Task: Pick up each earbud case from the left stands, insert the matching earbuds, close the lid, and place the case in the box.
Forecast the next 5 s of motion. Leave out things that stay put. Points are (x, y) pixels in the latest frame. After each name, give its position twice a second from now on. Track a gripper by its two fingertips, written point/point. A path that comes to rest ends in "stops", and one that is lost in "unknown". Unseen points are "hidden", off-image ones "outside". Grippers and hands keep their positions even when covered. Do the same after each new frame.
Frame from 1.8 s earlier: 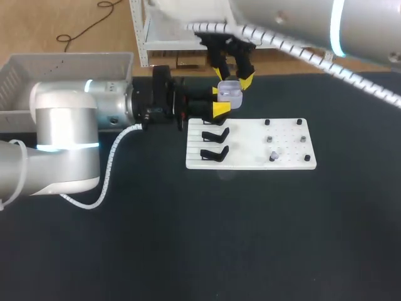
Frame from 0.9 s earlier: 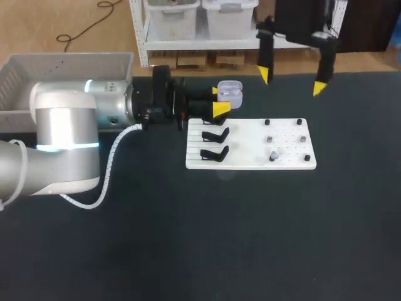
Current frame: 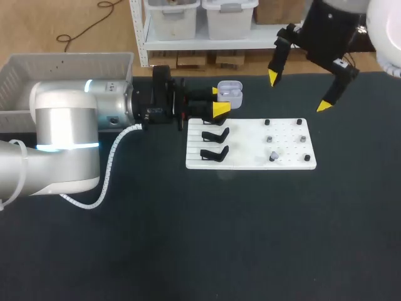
lavender earbud: (274, 156) (274, 156) (274, 156) (274, 156) (274, 156) (274, 156) (274, 156) (274, 156) (274, 156) (275, 154) (283, 142)
robot's right gripper: (277, 86)/(318, 110) (284, 95)/(325, 109) (275, 119)/(315, 130) (270, 127)/(308, 139) (270, 126)/(308, 138) (263, 140)/(300, 150) (269, 149)/(293, 154) (270, 154)/(286, 158) (271, 156)/(282, 158) (274, 156)/(280, 157) (281, 141)/(288, 143)

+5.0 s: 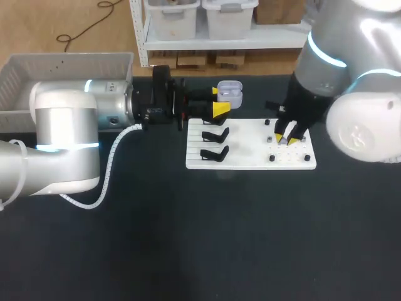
lavender earbud: (283, 142) (299, 112) (275, 78) (252, 73) (239, 72) (237, 72) (233, 73) (226, 76) (225, 83) stops
robot's right gripper: (281, 141)/(288, 143) (296, 111)/(303, 112) (271, 77)/(279, 76) (246, 73)/(253, 72) (235, 73)/(242, 72) (233, 72)/(240, 71) (233, 72)/(240, 71) (222, 77)/(229, 75) (221, 84)/(228, 82) (222, 85)/(229, 83) (222, 88)/(229, 86)

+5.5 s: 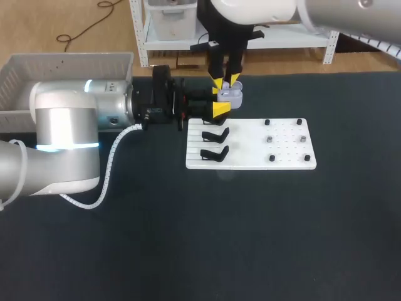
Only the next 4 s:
lavender earbud case: (230, 95) (230, 95) (230, 95) (230, 95) (230, 95) (230, 95) (225, 89) (212, 75) (199, 62)
robot's left gripper: (229, 96)/(229, 104) (229, 96)/(229, 104) (228, 97)/(229, 104) (229, 97)/(229, 104) (229, 97)/(229, 104) (229, 97)/(229, 104) (229, 97)/(229, 104) (229, 96)/(229, 104) (208, 66)/(210, 72)
robot's right gripper: (221, 87)/(228, 85) (221, 89)/(228, 87) (220, 92)/(227, 90) (209, 85)/(234, 77) (222, 63)/(264, 63) (233, 76)/(273, 79) (231, 85)/(272, 86) (234, 54)/(277, 56) (250, 60)/(295, 60)

